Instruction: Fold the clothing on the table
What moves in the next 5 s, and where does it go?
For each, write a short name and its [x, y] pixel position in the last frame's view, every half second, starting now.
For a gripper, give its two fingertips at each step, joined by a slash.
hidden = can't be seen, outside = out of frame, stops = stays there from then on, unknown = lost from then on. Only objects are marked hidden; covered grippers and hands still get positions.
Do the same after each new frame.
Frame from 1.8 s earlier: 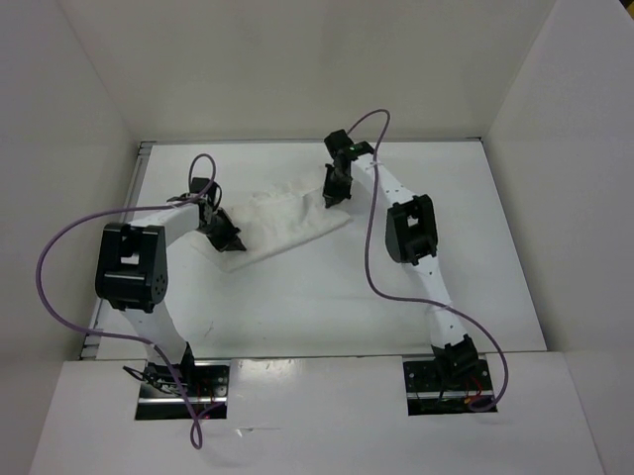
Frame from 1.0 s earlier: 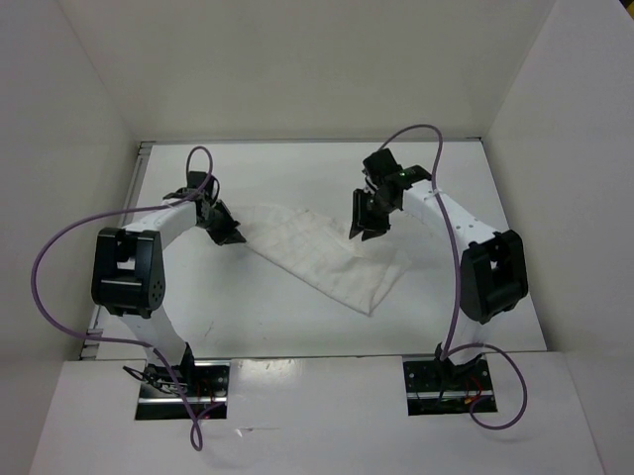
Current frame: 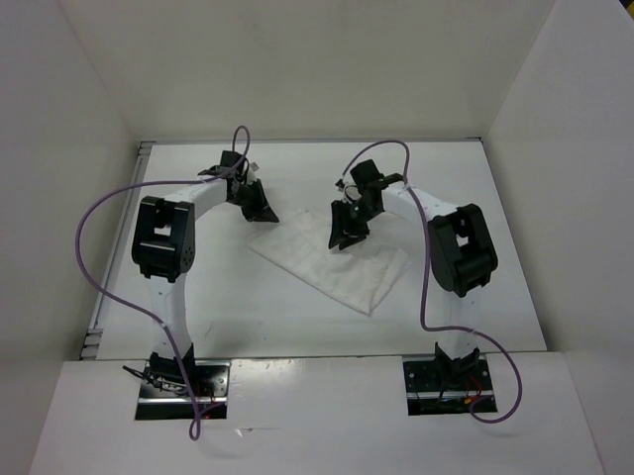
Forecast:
white cloth garment: [329, 257] [329, 257] [331, 250] [332, 242] [332, 235] [332, 234] [332, 234] [332, 234] [331, 235] [330, 237] [323, 240]
robot's left gripper: [277, 220]/[277, 220] [277, 221]/[277, 221] [277, 226]/[277, 226] [278, 227]/[278, 227] [278, 227]/[278, 227] [277, 228]/[277, 228] [272, 230]/[279, 225] [264, 219]/[282, 215] [276, 220]/[288, 220] [283, 224]/[283, 224] [274, 228]/[274, 228]
robot's right gripper: [330, 246]/[339, 247] [347, 235]/[355, 237] [335, 249]/[343, 250] [327, 236]/[327, 236] [331, 229]/[331, 229] [336, 214]/[347, 216] [367, 206]/[377, 208] [377, 235]/[384, 237] stops

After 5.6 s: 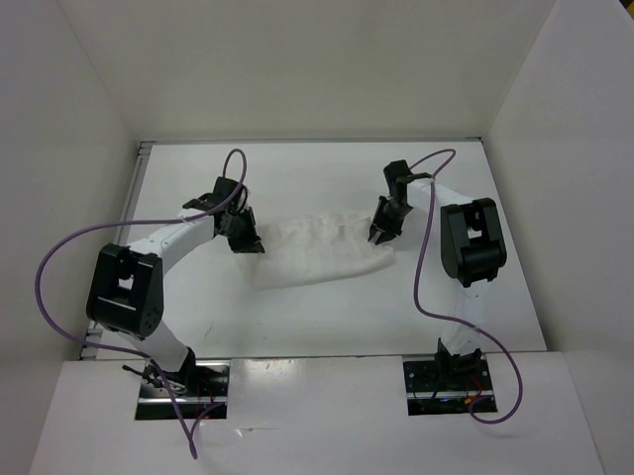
robot's left gripper: [261, 250]/[261, 250] [235, 277]/[255, 270] [225, 279]/[254, 264] [237, 287]/[263, 272] [238, 296]/[263, 280] [254, 289]/[261, 285] [258, 284]/[258, 284] [258, 279]/[258, 279] [264, 241]/[264, 241] [264, 243]/[264, 243] [285, 240]/[285, 240]
robot's right gripper: [371, 240]/[377, 243] [372, 242]/[379, 245] [362, 232]/[370, 235] [335, 237]/[340, 239] [328, 237]/[333, 238] [325, 239]/[330, 240] [334, 257]/[334, 257] [325, 279]/[325, 279] [318, 276]/[318, 276] [363, 244]/[363, 244] [357, 262]/[357, 262]

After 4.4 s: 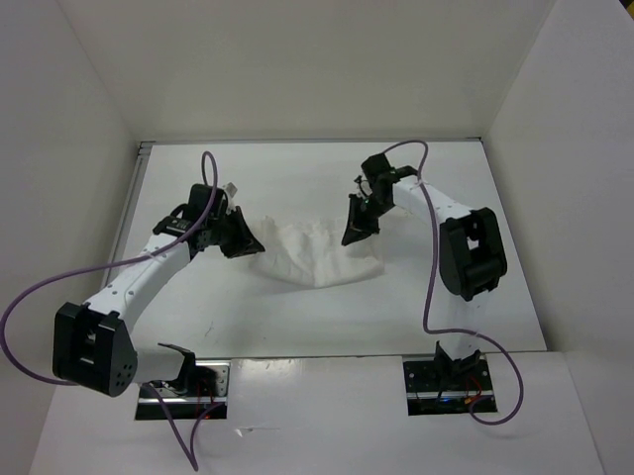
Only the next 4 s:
robot's left gripper: [263, 249]/[263, 249] [272, 237]/[272, 237] [319, 242]/[319, 242] [333, 254]/[333, 254] [342, 250]/[361, 247] [325, 202]/[346, 197] [282, 250]/[304, 244] [255, 260]/[282, 252] [242, 259]/[271, 248]
robot's right gripper: [343, 244]/[343, 244] [365, 256]/[365, 256] [344, 268]/[344, 268] [337, 269]/[337, 269] [345, 260]/[346, 261] [361, 228]/[363, 229] [366, 273]/[368, 274] [375, 249]/[380, 252] [385, 258]/[395, 264]

